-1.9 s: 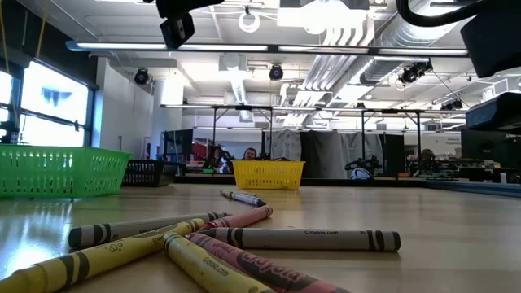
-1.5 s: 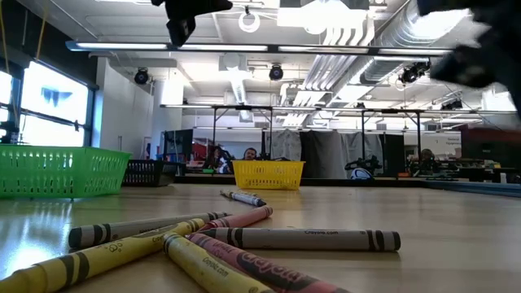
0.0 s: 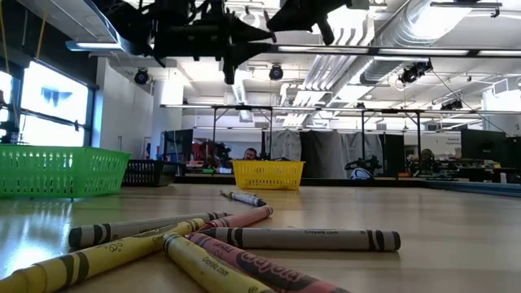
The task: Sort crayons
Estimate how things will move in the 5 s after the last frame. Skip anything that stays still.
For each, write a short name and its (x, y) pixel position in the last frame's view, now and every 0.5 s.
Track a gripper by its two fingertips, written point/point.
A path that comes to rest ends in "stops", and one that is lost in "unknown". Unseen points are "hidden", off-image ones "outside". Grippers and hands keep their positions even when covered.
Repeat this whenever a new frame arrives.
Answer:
red crayon: (270, 26) (268, 28) (264, 31) (260, 35) (260, 36) (258, 50) (168, 115) hidden hidden hidden hidden
robot's left gripper: (271, 46)/(271, 37) (270, 45)/(271, 36) (271, 40)/(271, 38) (271, 44)/(271, 39) (270, 44)/(270, 43) (262, 56)/(262, 56) (153, 137)/(154, 137) (139, 140)/(142, 140) (180, 121)/(182, 117) (204, 103)/(205, 98) (205, 101)/(207, 97)
robot's right gripper: (269, 28)/(269, 28) (265, 29)/(266, 29) (265, 29)/(266, 30) (258, 39)/(258, 39) (258, 38)/(258, 39) (262, 25)/(269, 35) (288, 45)/(296, 52) (294, 56)/(302, 62) (377, 100)/(389, 106) outside outside

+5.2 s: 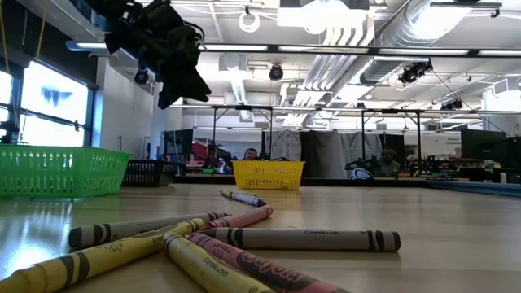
red crayon: hidden hidden hidden hidden (384, 172) (289, 116) (267, 61) stops
robot's left gripper: (208, 99)/(210, 94) (217, 89)/(218, 84) (218, 88)/(219, 83) (218, 88)/(219, 83) (217, 89)/(218, 84) (221, 88)/(221, 85) (249, 67)/(250, 63) (260, 56)/(260, 50) (269, 59)/(270, 45) stops
robot's right gripper: outside outside outside outside (390, 181)/(391, 182) (289, 119)/(290, 120) (265, 69)/(265, 70) (268, 71)/(269, 72) (265, 69)/(266, 69) stops

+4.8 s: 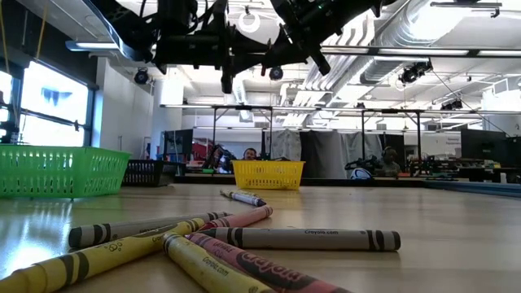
red crayon: (266, 57) (266, 58) (266, 59) (247, 79) (178, 144) hidden hidden hidden hidden hidden hidden
robot's left gripper: (270, 56)/(270, 49) (283, 54)/(283, 44) (286, 58)/(286, 57) (274, 75)/(274, 75) (161, 151)/(161, 151) (143, 160)/(145, 161) (172, 136)/(175, 134) (188, 89)/(189, 85) (181, 63)/(182, 56) outside outside
robot's right gripper: (264, 66)/(265, 67) (265, 67)/(265, 67) (266, 70)/(267, 71) (271, 75)/(278, 82) (303, 84)/(312, 91) (304, 85)/(313, 91) (308, 88)/(318, 94) (308, 128)/(321, 135) (290, 169)/(303, 175) (263, 161)/(278, 168) (242, 166)/(257, 168)

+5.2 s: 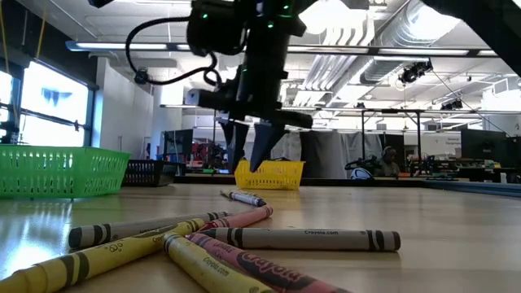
blue crayon: (247, 199) (247, 199) (247, 199) (240, 199) (234, 200) stops
yellow crayon: (248, 196) (248, 196) (248, 196) (260, 196) (273, 196) (240, 155) (256, 136) hidden hidden hidden hidden
yellow crayon: (230, 195) (230, 195) (230, 195) (208, 195) (185, 194) (178, 194) stops
robot's left gripper: outside outside outside outside outside outside outside outside (131, 14)/(132, 8) (125, 27)/(128, 22) (118, 22)/(118, 16)
robot's right gripper: (236, 171)/(252, 172) (241, 184)/(257, 184) (247, 190)/(263, 189) (256, 195)/(272, 193) (264, 196)/(265, 195) (238, 154)/(239, 154) (254, 134)/(254, 134) (264, 161)/(265, 161) (269, 148)/(276, 148) (249, 154)/(259, 154) (221, 157)/(237, 160)

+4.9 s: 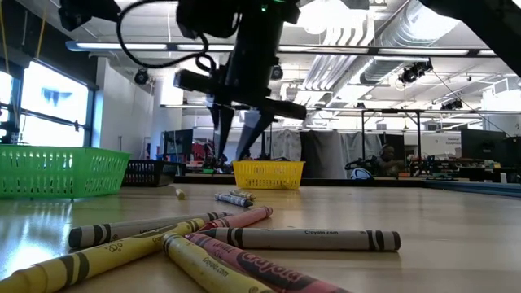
yellow crayon: (243, 195) (243, 195) (243, 194) (241, 164) (246, 126) (262, 141) hidden hidden hidden hidden hidden
robot's left gripper: (121, 21)/(121, 15) (111, 15)/(109, 9) (107, 11)/(105, 4) (107, 11)/(106, 5) (112, 15)/(111, 9) (117, 18)/(118, 14) (120, 15)/(122, 10) (114, 15)/(114, 9) (72, 30)/(70, 21) (125, 92)/(120, 87) (165, 152)/(158, 153)
robot's right gripper: (224, 158)/(239, 161) (230, 193)/(246, 194) (244, 210)/(248, 210) (222, 157)/(222, 157) (261, 126)/(262, 126) (269, 140)/(270, 139) (268, 157)/(269, 156) (280, 156)/(286, 155) (270, 99)/(277, 100) (285, 45)/(292, 48) outside

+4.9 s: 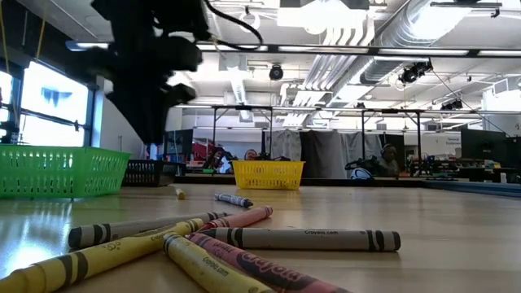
yellow crayon: (180, 194) (180, 194) (186, 193) (183, 189) (192, 179) (250, 145) (283, 133) (282, 147) hidden hidden hidden
robot's left gripper: (158, 144)/(151, 143) (173, 172)/(165, 172) (182, 192)/(174, 194) (177, 201)/(173, 202) (197, 169)/(197, 169) (286, 103)/(286, 103) (281, 141)/(281, 141) (280, 149)/(282, 148) (278, 99)/(279, 89) (112, 67)/(106, 57) (57, 63)/(51, 54)
robot's right gripper: outside (317, 3)/(324, 8) (360, 33)/(368, 38) (364, 39)/(372, 43) (367, 34)/(375, 39) (379, 36)/(387, 39) (381, 31)/(388, 33) (382, 31)/(390, 33) (378, 30)/(386, 33) (324, 54)/(335, 58) (250, 127)/(265, 133)

